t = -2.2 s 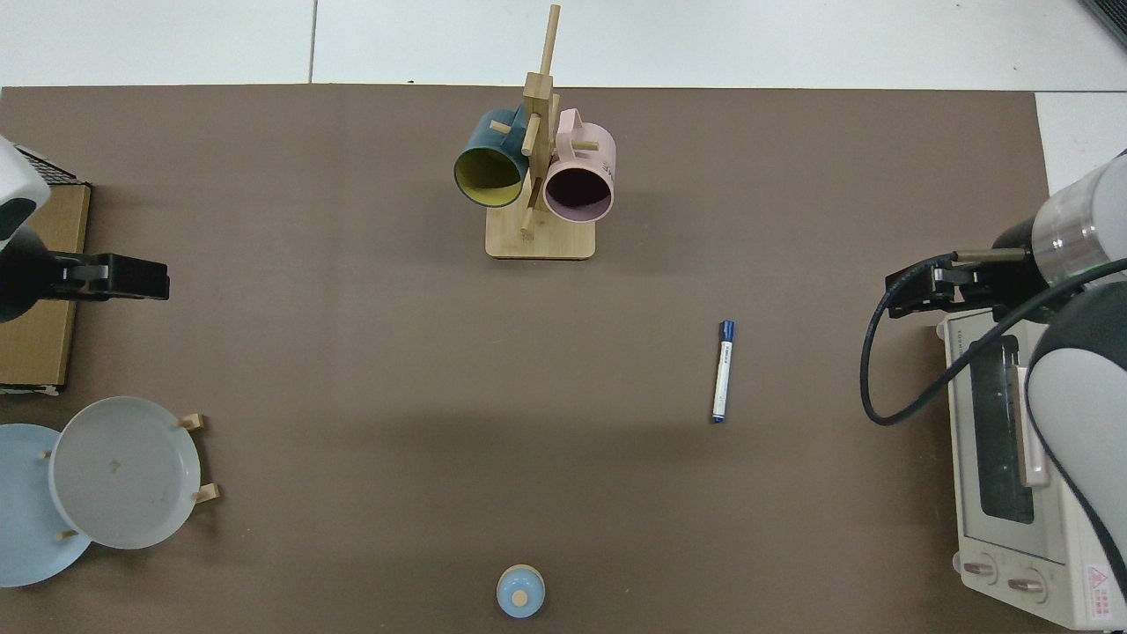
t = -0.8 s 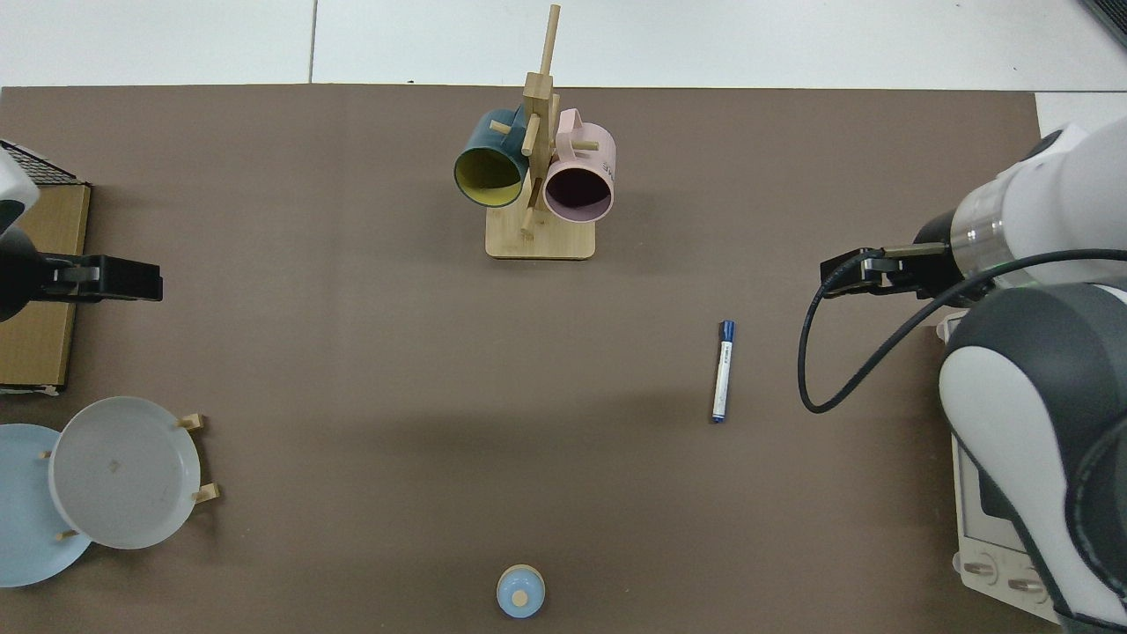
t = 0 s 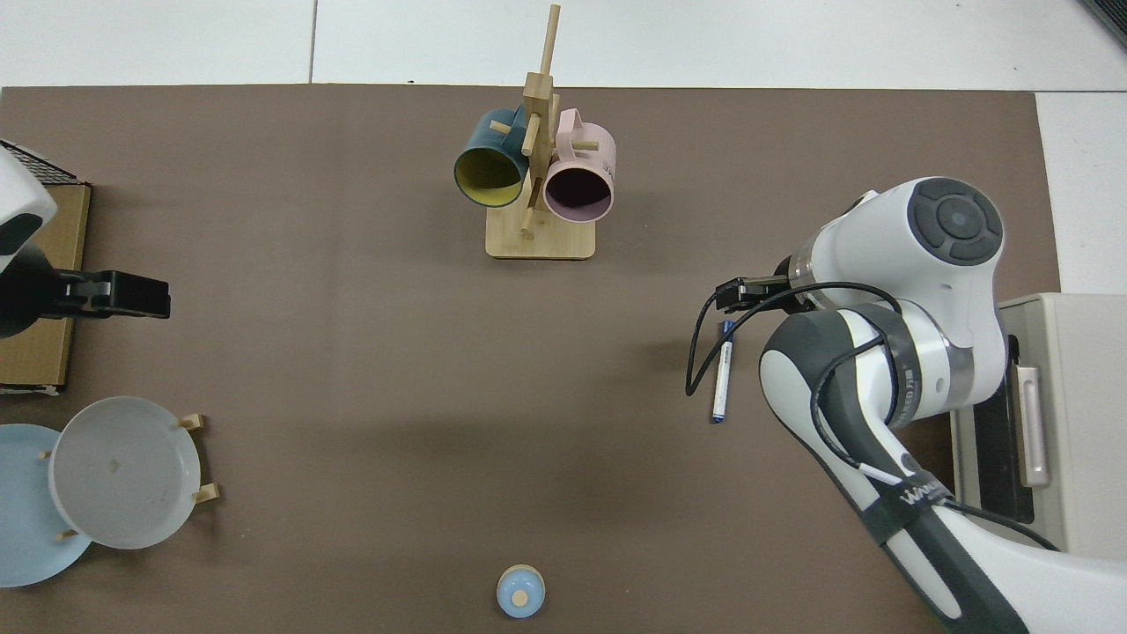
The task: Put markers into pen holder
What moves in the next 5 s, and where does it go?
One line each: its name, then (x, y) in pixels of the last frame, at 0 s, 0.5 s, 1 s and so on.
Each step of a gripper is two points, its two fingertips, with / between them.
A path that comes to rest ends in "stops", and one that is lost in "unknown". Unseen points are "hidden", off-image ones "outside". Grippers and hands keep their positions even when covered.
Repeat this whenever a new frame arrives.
white marker with blue cap: (722, 372) (722, 372) hidden hidden (710, 345) (693, 347) (636, 355) (576, 356) (549, 356) (540, 364) (542, 368)
robot's left gripper: (160, 307)/(60, 308) (167, 314)/(69, 315) (175, 320)/(78, 321) (175, 322)/(79, 323) (179, 320)/(83, 321) (218, 333)/(128, 309) (241, 359)/(180, 294) (314, 381)/(271, 309) (466, 430)/(424, 351) (527, 438)/(484, 362) (546, 419)/(519, 376)
robot's right gripper: (795, 305)/(729, 306) (762, 327)/(701, 323) (747, 337)/(707, 335) (725, 338)/(714, 338) (730, 311)/(718, 310) (722, 303)/(709, 301) (670, 318)/(657, 310) (616, 327)/(605, 316) (593, 325)/(583, 314) (587, 333)/(577, 321) (584, 339)/(574, 327)

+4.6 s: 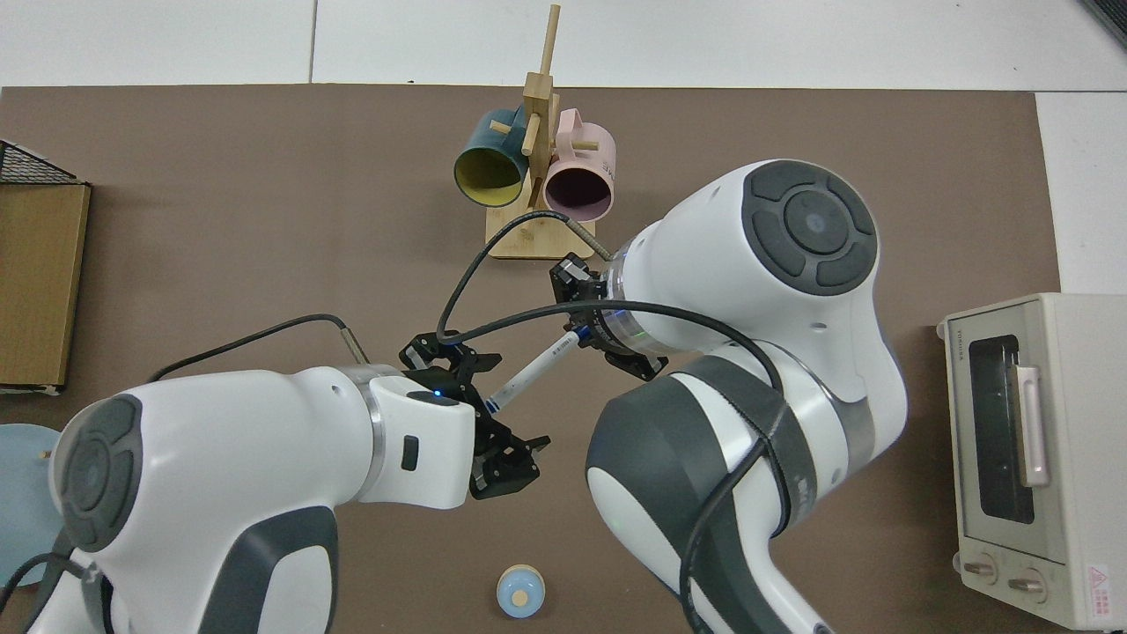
white marker with blue cap: (539, 366) (543, 368) (546, 368) (550, 364) (532, 359) (459, 360) (314, 343) (163, 317) (37, 294) hidden hidden
robot's left gripper: (540, 437)/(496, 363) (539, 407)/(522, 380) (532, 396)/(522, 382) (532, 396)/(522, 382) (520, 390)/(510, 377) (452, 389)/(443, 377) (289, 370)/(279, 357) (110, 338)/(104, 321) outside outside outside
robot's right gripper: (586, 336)/(575, 325) (586, 343)/(576, 331) (588, 346)/(577, 333) (686, 328)/(625, 272) (850, 296)/(767, 283) (938, 281)/(848, 275) (948, 295)/(855, 293) (965, 294)/(870, 294) (984, 296)/(888, 301) stops

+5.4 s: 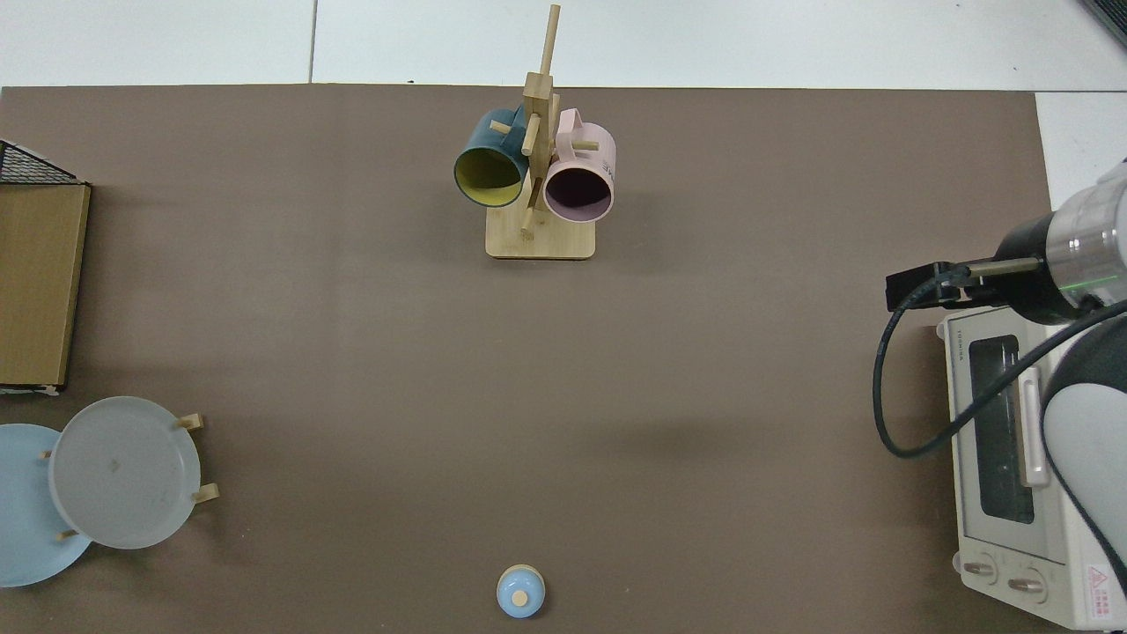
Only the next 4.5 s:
robot's left gripper: outside outside outside outside outside (167, 281)/(84, 243) (259, 277)/(170, 278) (252, 279)/(161, 283) (236, 277)/(145, 282) (210, 270)/(113, 279)

